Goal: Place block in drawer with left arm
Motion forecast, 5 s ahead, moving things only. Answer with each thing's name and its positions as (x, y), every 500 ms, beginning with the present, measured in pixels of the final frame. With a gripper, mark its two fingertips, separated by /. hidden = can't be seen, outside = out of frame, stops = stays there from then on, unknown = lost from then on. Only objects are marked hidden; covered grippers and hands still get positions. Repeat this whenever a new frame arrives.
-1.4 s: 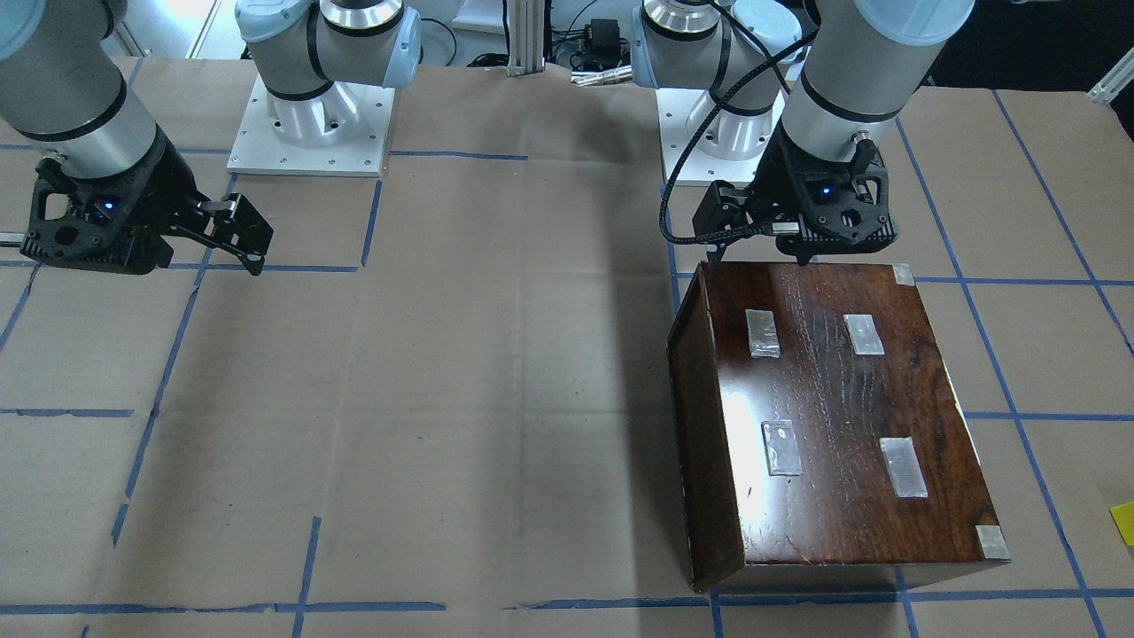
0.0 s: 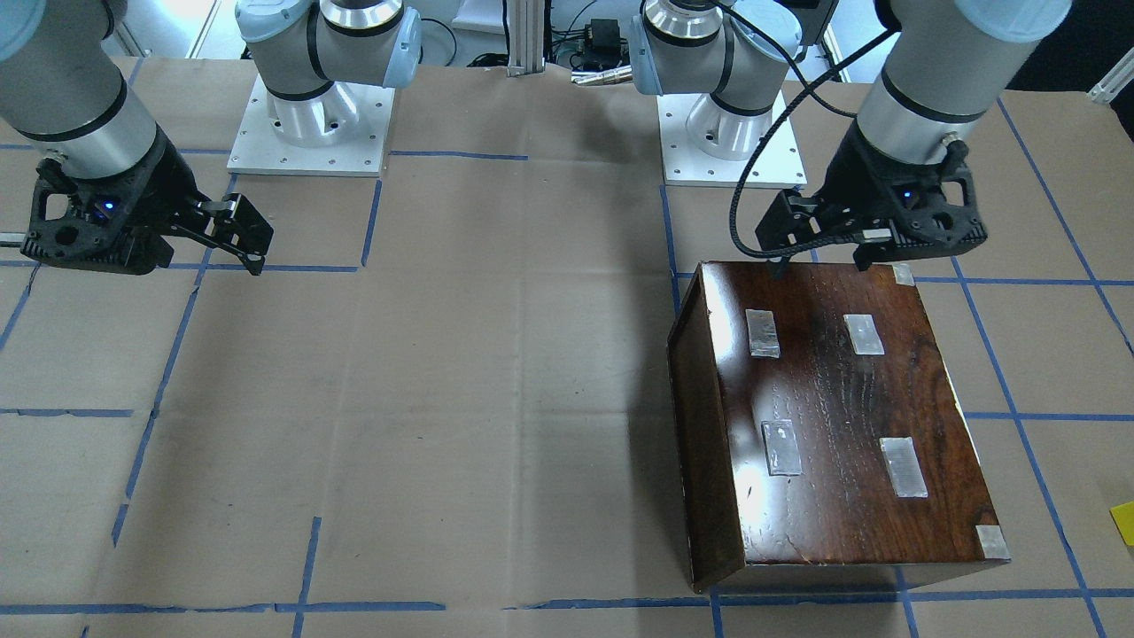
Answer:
robot's left gripper: (853, 265)/(774, 271) (961, 276)/(884, 280) (1059, 282)/(987, 280) (1071, 318)/(1011, 314) (1048, 353)/(995, 345) (1020, 368)/(971, 355) (999, 381)/(954, 367) (986, 391)/(942, 378) (977, 401)/(934, 389) (983, 407)/(939, 395) (992, 405)/(947, 394)

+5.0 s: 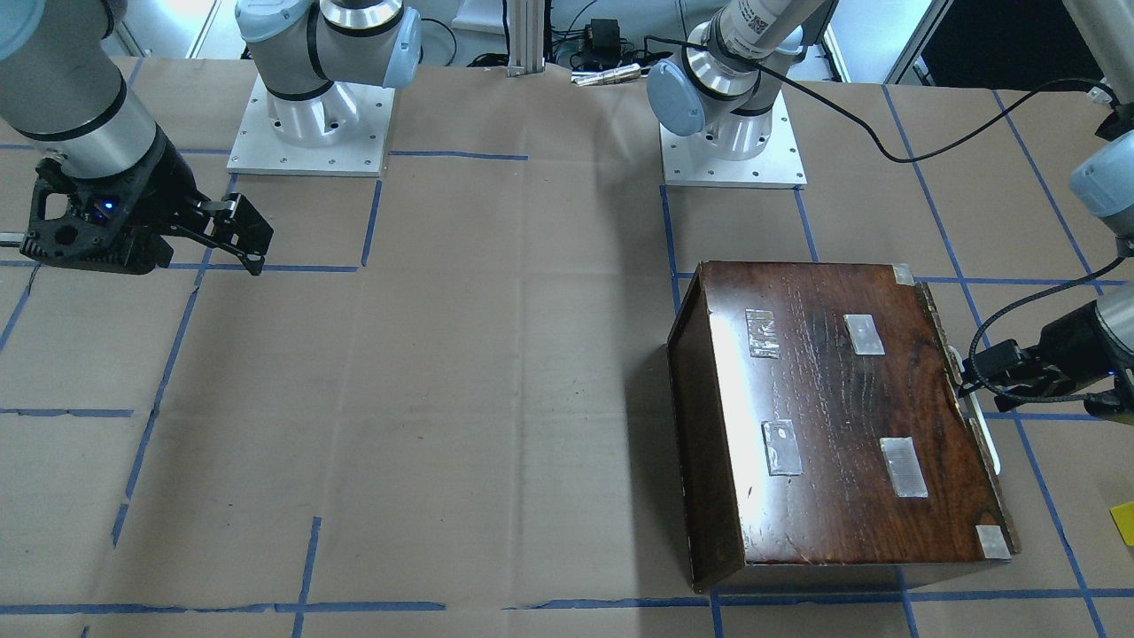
wooden drawer with handle: (874, 418) (887, 418) (901, 418) (918, 418) (936, 417) (954, 417) (960, 417) stops
robot's left gripper: (993, 406)/(947, 395) (1007, 406)/(958, 395) (1020, 403)/(970, 395) (1042, 399)/(992, 393) (1055, 400)/(1005, 395) (1074, 395)/(1021, 392) (1081, 392)/(1028, 389) (1090, 388)/(1036, 385) (1103, 381)/(1046, 379) (1101, 381)/(1045, 379) outside/(1079, 362)

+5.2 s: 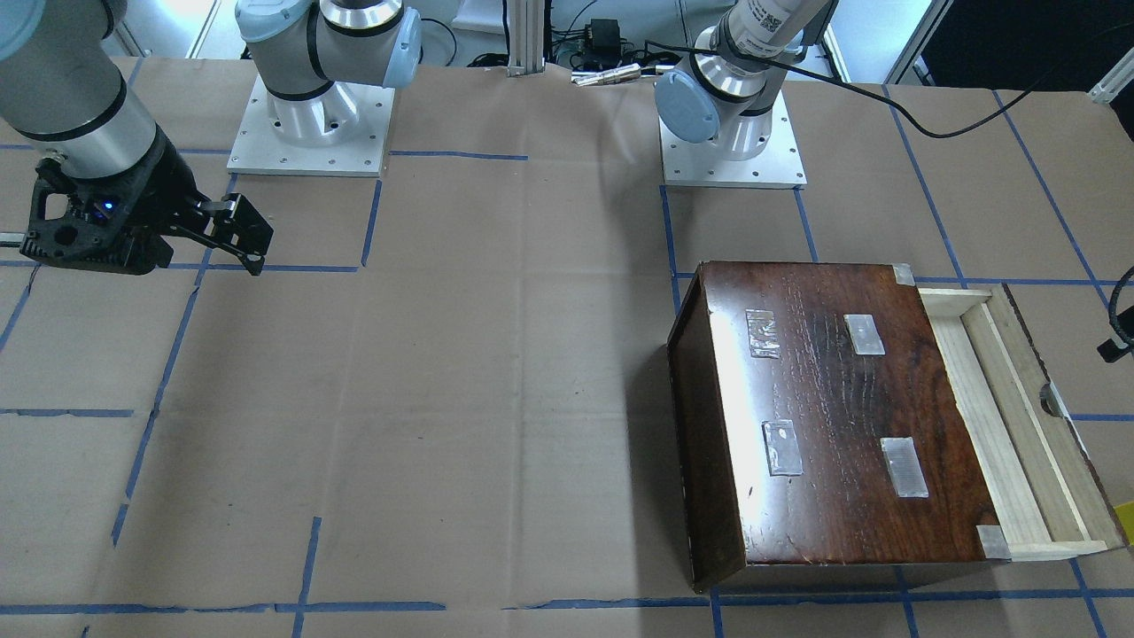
yellow block: (1130, 523) (1130, 523) (1130, 523) (1130, 523) (1130, 523) hidden hidden hidden hidden (1060, 378) (1037, 388)
robot's left gripper: outside/(1105, 358) outside outside outside outside outside/(1125, 529) outside outside outside (1120, 377)/(1084, 386) (1023, 387)/(987, 396)

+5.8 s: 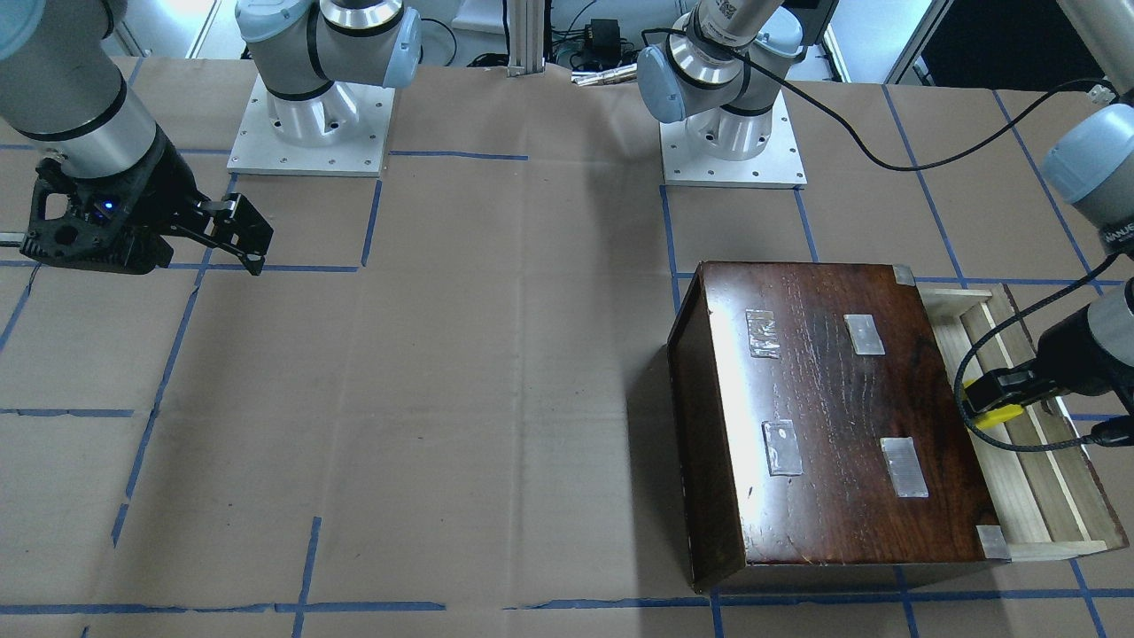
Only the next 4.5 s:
robot's left gripper: (1007, 404)/(967, 411) (1061, 388)/(992, 400) (1079, 363)/(1007, 376) (1099, 333)/(1024, 343) (1062, 254)/(984, 260) (922, 227)/(840, 230) (814, 237)/(732, 238) (781, 242)/(701, 239) (782, 240)/(701, 236) (795, 242)/(713, 239)

